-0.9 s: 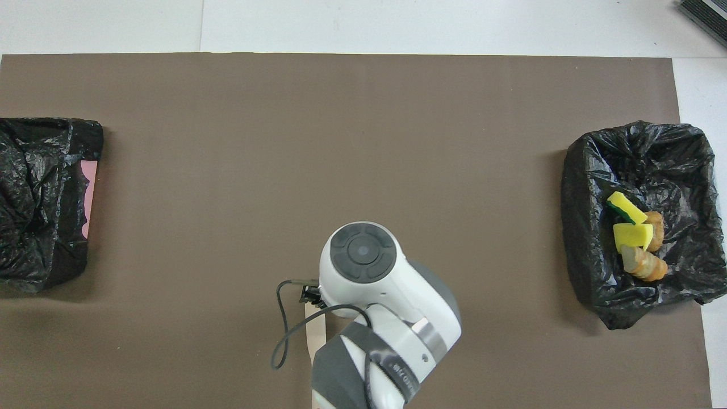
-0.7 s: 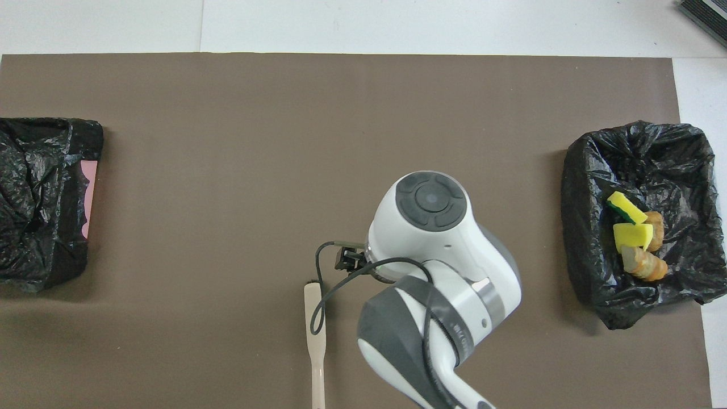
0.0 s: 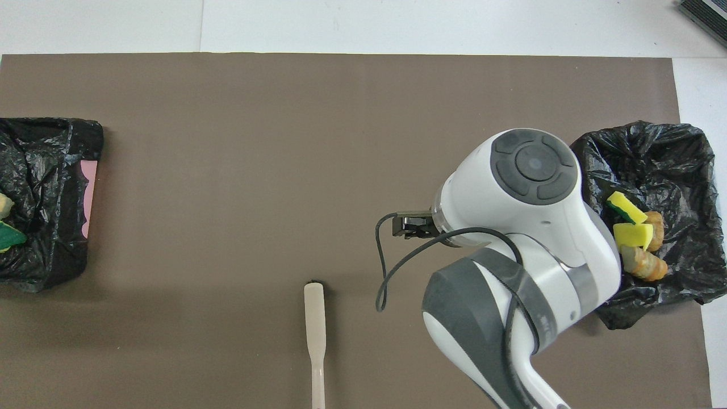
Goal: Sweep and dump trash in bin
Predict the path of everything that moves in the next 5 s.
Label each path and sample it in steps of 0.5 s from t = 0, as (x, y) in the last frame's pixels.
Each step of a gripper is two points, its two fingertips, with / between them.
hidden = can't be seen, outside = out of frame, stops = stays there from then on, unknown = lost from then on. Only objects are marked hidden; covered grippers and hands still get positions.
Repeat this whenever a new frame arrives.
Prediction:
beige dustpan: hidden hidden (7, 206) (85, 169) (182, 156) (272, 156) (286, 157) (304, 168) stops
robot's left gripper: outside outside outside (40, 233)/(21, 226) (162, 208)/(145, 204) (274, 201)/(260, 199) (304, 202)/(290, 202) (311, 208)/(297, 209) (318, 207)/(292, 208) (286, 184)/(242, 185) (162, 180)/(105, 177)
robot's right gripper: (457, 235)/(407, 233) (540, 204)/(486, 209) (638, 176)/(582, 184) (674, 200)/(611, 202) (673, 206)/(611, 208) stops

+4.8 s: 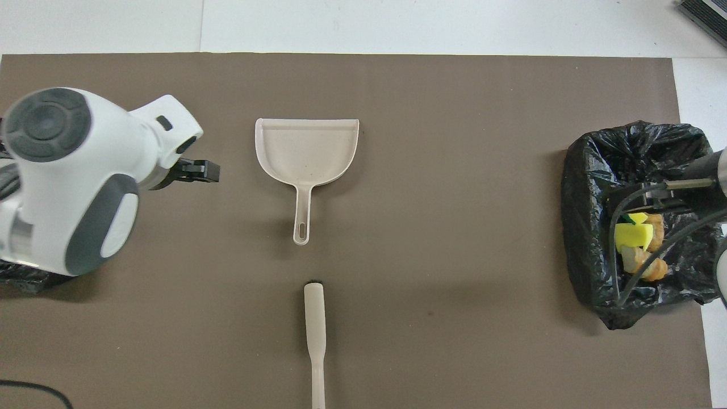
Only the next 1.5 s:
robot's left gripper: (205, 176)/(153, 173) (90, 193)/(24, 186) (53, 184)/outside (53, 186)/outside

